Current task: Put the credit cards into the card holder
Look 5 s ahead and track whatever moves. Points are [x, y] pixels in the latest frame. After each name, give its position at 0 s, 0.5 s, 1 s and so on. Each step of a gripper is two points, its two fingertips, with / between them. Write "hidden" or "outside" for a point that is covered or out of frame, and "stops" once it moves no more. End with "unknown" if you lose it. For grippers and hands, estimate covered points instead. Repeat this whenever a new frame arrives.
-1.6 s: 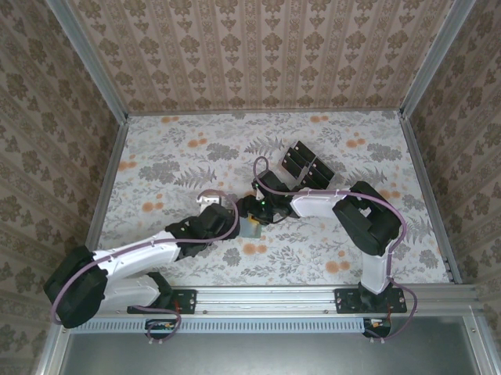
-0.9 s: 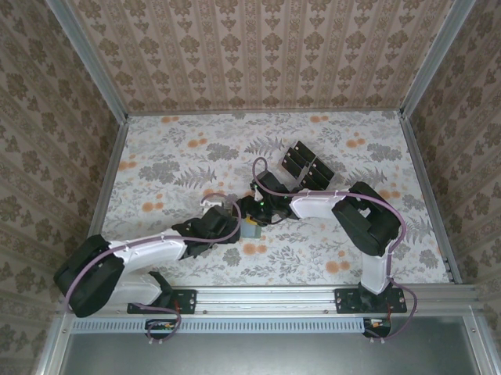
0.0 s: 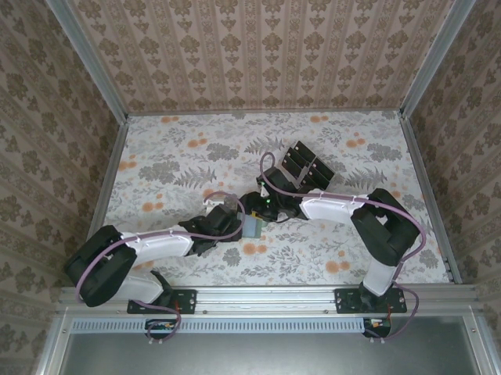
green card holder with clear sleeves: [237, 223] [237, 223] [237, 223] [236, 223] [236, 223] [236, 223] [236, 223] [236, 223] [233, 223] [229, 224] [226, 224]
black credit card: hidden hidden hidden hidden hidden [226, 222] hidden hidden hidden hidden [216, 223]
robot's left gripper: [208, 225]/[234, 226] [208, 225]/[234, 225] [208, 225]/[235, 225] [209, 225]/[235, 225] [203, 226]/[230, 225] [199, 227]/[225, 225] [204, 223]/[230, 224] [215, 218]/[241, 220] [209, 220]/[235, 222] [189, 218]/[216, 214] [187, 227]/[212, 219]
robot's right gripper: [239, 209]/[252, 214] [243, 218]/[256, 222] [239, 216]/[252, 221] [239, 216]/[252, 221] [240, 215]/[253, 220] [240, 214]/[254, 220] [246, 207]/[259, 212] [252, 203]/[265, 208] [246, 209]/[260, 214] [236, 208]/[251, 212] [239, 211]/[254, 214]

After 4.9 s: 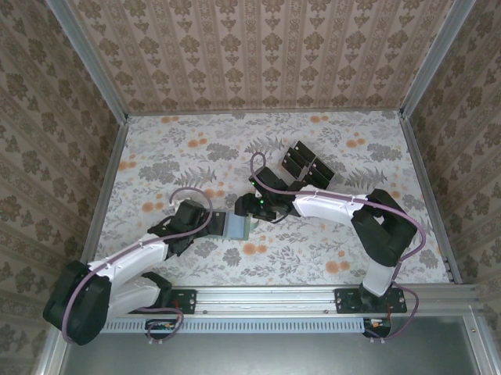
green card holder with clear sleeves: [226, 224] [226, 224] [236, 224] stops
black credit card: [216, 223] hidden hidden [227, 223] [227, 223] [227, 223] [227, 223] hidden hidden hidden hidden
robot's left gripper: [183, 226]/[209, 219] [199, 223]/[223, 217] [211, 222]/[236, 218] [199, 223]/[225, 218] [193, 230]/[220, 224] [192, 233]/[219, 228] [194, 231]/[220, 226] [201, 226]/[227, 224] [209, 224]/[235, 225] stops
robot's right gripper: [238, 211]/[253, 214] [249, 213]/[264, 216] [254, 211]/[269, 215] [247, 207]/[262, 208] [239, 212]/[254, 212] [240, 217]/[255, 217] [231, 218]/[246, 219] [230, 217]/[244, 219] stops

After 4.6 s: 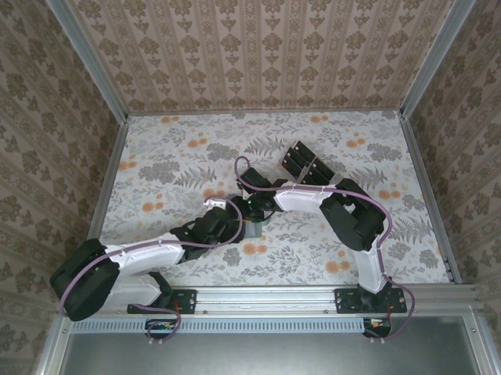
robot's left gripper: [213, 222]/[239, 224] [209, 224]/[236, 227] [207, 226]/[234, 228] [206, 227]/[232, 229] [205, 223]/[232, 224] [193, 224]/[220, 223] [190, 227]/[217, 224] [187, 219]/[214, 214] stops
robot's right gripper: [227, 217]/[241, 219] [228, 215]/[242, 218] [234, 207]/[248, 211] [233, 217]/[247, 221] [226, 214]/[239, 218] [207, 212]/[221, 215] [210, 200]/[225, 201] [290, 178]/[302, 176] [310, 184]/[321, 180] [311, 187]/[318, 184] [311, 187]/[316, 185]

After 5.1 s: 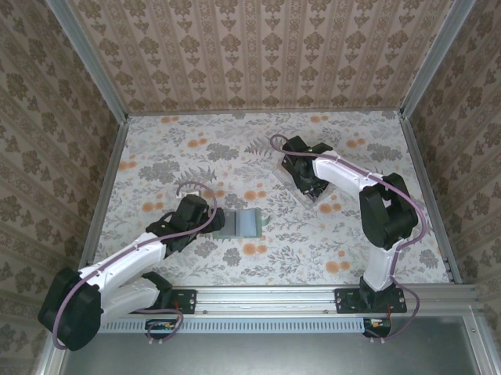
black credit card: [308, 188] [305, 184] [301, 180] [273, 193] [245, 210] [247, 222] stops
robot's left gripper: [191, 218]/[218, 214] [192, 218]/[218, 214] [192, 218]/[218, 214] [190, 220]/[217, 216] [188, 223]/[215, 220] [188, 224]/[215, 221] [195, 218]/[222, 217] [197, 220]/[224, 221] [192, 223]/[219, 223] [201, 212]/[228, 213] [198, 218]/[224, 218]
robot's right gripper: [311, 187]/[315, 185] [310, 187]/[312, 186] [307, 184]/[308, 184] [279, 187]/[280, 187] [240, 213]/[241, 213] [249, 223]/[250, 223] stops

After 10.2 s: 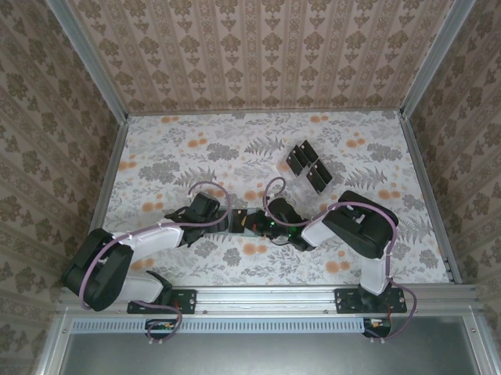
black credit card: [238, 221] [235, 221] [231, 220] [230, 220] [230, 220] [229, 220] [228, 220] [226, 219] [227, 219] [230, 218] [232, 218]
robot's left gripper: [194, 220]/[220, 218] [193, 221]/[220, 218] [185, 221]/[212, 217] [177, 223]/[204, 218] [177, 226]/[204, 220] stops
robot's right gripper: [243, 223]/[244, 223] [238, 221]/[238, 221] [233, 217]/[243, 222] [243, 211]/[244, 211] [242, 221]/[243, 221] [239, 221]/[240, 221] [236, 221]/[237, 221] [229, 217]/[230, 217] [242, 224]/[242, 224] [247, 220]/[248, 220] [243, 214]/[244, 214]

